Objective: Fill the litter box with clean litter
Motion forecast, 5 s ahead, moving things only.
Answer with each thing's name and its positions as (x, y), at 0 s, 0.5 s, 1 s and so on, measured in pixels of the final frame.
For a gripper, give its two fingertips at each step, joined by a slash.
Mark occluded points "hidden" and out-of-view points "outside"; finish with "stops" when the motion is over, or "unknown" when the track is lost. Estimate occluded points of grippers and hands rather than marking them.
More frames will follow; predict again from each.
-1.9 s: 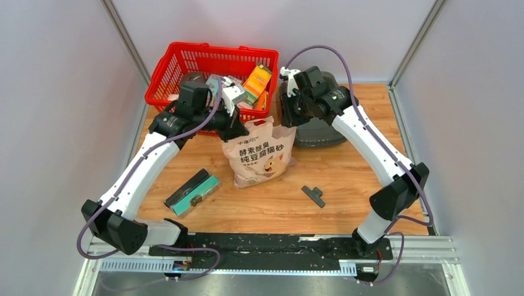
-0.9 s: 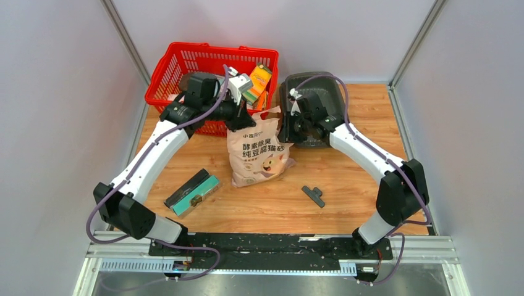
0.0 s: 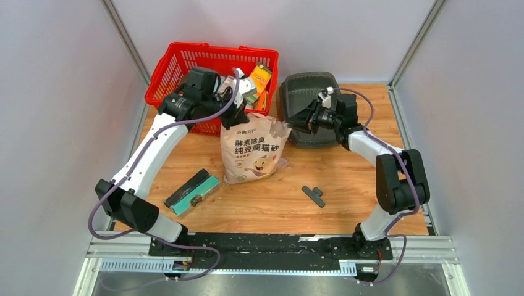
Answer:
clear plastic scoop: (287, 128) (292, 126) (295, 127) (296, 126) (303, 120) (330, 102) (345, 86) (336, 93) (323, 111) (288, 126) hidden
robot's left gripper: (249, 119)/(249, 119) (248, 117)/(248, 117) (248, 120)/(248, 120) (247, 120)/(247, 120) (247, 120)/(247, 120) (246, 120)/(246, 120) (246, 120)/(246, 120) (246, 121)/(246, 121) (245, 125)/(245, 125) (246, 128)/(246, 128) (245, 131)/(245, 131)
robot's right gripper: (287, 120)/(288, 123) (296, 118)/(296, 121) (304, 118)/(304, 121) (305, 116)/(304, 118) (307, 115)/(306, 118) (345, 94)/(344, 97) (355, 79)/(357, 81) (337, 83)/(340, 85) (343, 85)/(347, 85) (291, 118)/(294, 115) (281, 118)/(283, 115)

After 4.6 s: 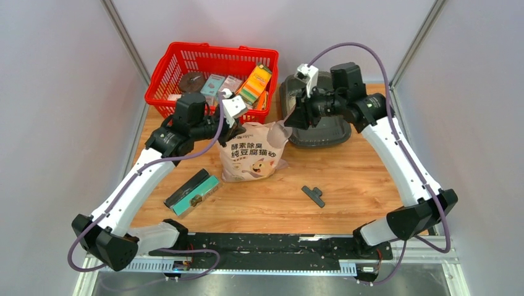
clear plastic scoop: (282, 129) hidden hidden hidden hidden hidden (290, 130) stops
robot's right gripper: (286, 123)/(289, 119) (279, 119)/(282, 116) (275, 135)/(279, 132) (267, 144)/(271, 142) (257, 143)/(260, 143) (270, 131)/(272, 133) (291, 125)/(292, 128) (298, 122)/(298, 125) stops

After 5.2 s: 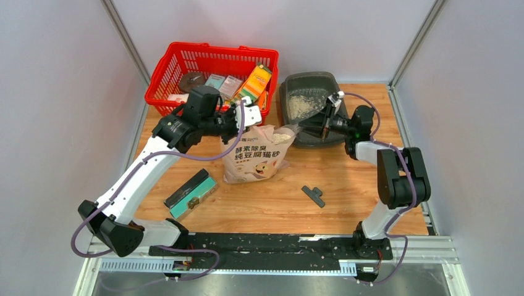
clear plastic scoop: (293, 131) (298, 128) (312, 120) (338, 102) (338, 98) (332, 93) (327, 88) (308, 107) (288, 128) hidden hidden
robot's right gripper: (300, 122)/(299, 125) (308, 118)/(308, 121) (323, 112)/(322, 115) (351, 94)/(350, 97) (350, 103)/(351, 105) (346, 100)/(349, 101) (330, 82)/(334, 81) (303, 107)/(305, 104) (287, 122)/(290, 119) (274, 140)/(278, 138) (266, 140)/(270, 139)

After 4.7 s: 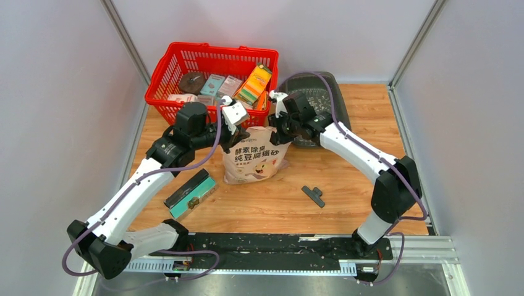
clear plastic scoop: hidden hidden (277, 127) (286, 125) (291, 124) (294, 125) (301, 122) (316, 114) (335, 106) (346, 102) (347, 96)
robot's right gripper: (269, 142)/(273, 140) (264, 138)/(268, 138) (281, 116)/(283, 118) (296, 115)/(296, 117) (299, 117)/(299, 119) (306, 114)/(306, 116) (311, 112)/(311, 114) (327, 106)/(326, 109) (351, 97)/(351, 100) (357, 95)/(359, 98) (354, 86)/(357, 88)

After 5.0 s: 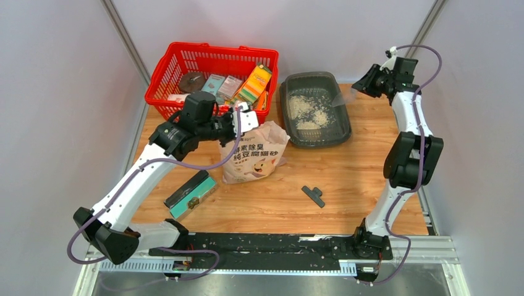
clear plastic scoop: (347, 96) (316, 107) (290, 119) hidden hidden hidden hidden hidden (284, 120) (289, 121) (289, 120)
robot's right gripper: (354, 86)/(357, 88) (326, 73)/(330, 72) (293, 112)/(296, 111) (277, 124)/(282, 122) (276, 136)/(281, 134) (268, 135)/(272, 134) (262, 135)/(265, 135) (277, 115)/(279, 117) (292, 111)/(292, 114) (299, 108)/(299, 111) (300, 107)/(301, 109)

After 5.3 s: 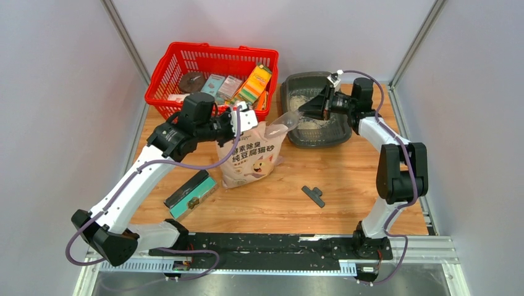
clear plastic scoop: (288, 119) (308, 104) (328, 95) (338, 98) (346, 126) (334, 171) (342, 176) (349, 178) stops
robot's right gripper: (299, 108)/(299, 111) (319, 93)/(319, 96) (336, 87)/(338, 89) (335, 75)/(339, 74) (352, 117)/(356, 118) (343, 158)/(346, 161) (350, 166)/(352, 170) (354, 166)/(361, 177) (339, 131)/(351, 138) (287, 122)/(299, 122) (281, 132)/(286, 131)

